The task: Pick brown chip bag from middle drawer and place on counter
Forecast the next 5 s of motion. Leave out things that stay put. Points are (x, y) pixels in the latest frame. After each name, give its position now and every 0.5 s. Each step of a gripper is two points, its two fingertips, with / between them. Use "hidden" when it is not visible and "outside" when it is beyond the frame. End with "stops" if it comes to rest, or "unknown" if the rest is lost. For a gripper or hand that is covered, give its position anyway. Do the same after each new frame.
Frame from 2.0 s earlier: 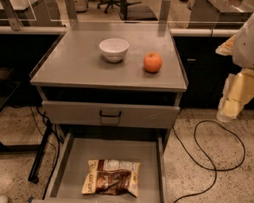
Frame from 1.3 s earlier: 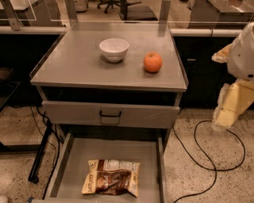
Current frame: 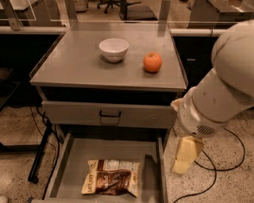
robot gripper: (176, 174)/(171, 104) (158, 186)/(156, 121) (144, 194)/(143, 133) (133, 199)/(133, 142) (125, 200)/(126, 146) (122, 194)/(124, 143) (117, 192)/(120, 144) (112, 191)/(116, 147) (113, 191)/(117, 149) (114, 188)/(118, 148) (114, 188)/(118, 150)

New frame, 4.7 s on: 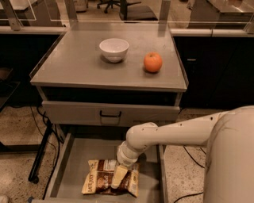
brown chip bag: (112, 178) (112, 178) (112, 178) (112, 178) (112, 178) (112, 178) (112, 179) (111, 182) (109, 185) stops
robot gripper: (114, 187)/(119, 148) (114, 189)/(118, 150) (114, 191)/(118, 152) (113, 192)/(117, 154) (112, 194)/(117, 156) (113, 196)/(117, 158) (114, 195)/(117, 160) (113, 192)/(116, 166) (113, 188)/(115, 171) (113, 186)/(115, 174) (112, 182)/(114, 174)

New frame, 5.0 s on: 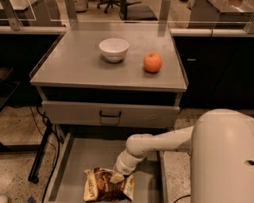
brown chip bag: (109, 185) (107, 180) (106, 177) (106, 174) (103, 173) (98, 171) (93, 167) (80, 156) (73, 151) (68, 136) (62, 121)
robot gripper: (112, 182)/(114, 174) (110, 176)/(112, 168) (110, 172)/(111, 165) (109, 170)/(111, 163) (107, 169)/(108, 162) (103, 168)/(104, 160) (98, 164)/(100, 157) (86, 153)/(88, 146) (80, 148)/(82, 142) (74, 134)/(77, 127) (69, 119)/(71, 113)

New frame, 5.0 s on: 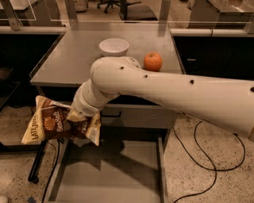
brown chip bag: (62, 121) (61, 111) (59, 99) (56, 88) (52, 80) (49, 70) (46, 60) (46, 53) (52, 50) (57, 53) (61, 55)
robot gripper: (69, 119)/(71, 113) (68, 109)/(70, 103) (66, 98)/(68, 92) (63, 87)/(65, 82) (59, 79)/(62, 74) (56, 69)/(59, 64) (53, 59)/(56, 54) (53, 51)/(56, 46) (59, 48)/(62, 44) (63, 51)/(66, 45) (67, 53)/(69, 47)

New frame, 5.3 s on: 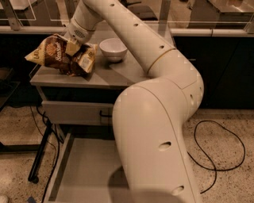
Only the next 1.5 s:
robot gripper: (69, 54)/(71, 48) (68, 57)/(72, 46) (67, 60)/(73, 44) (67, 62)/(74, 42)

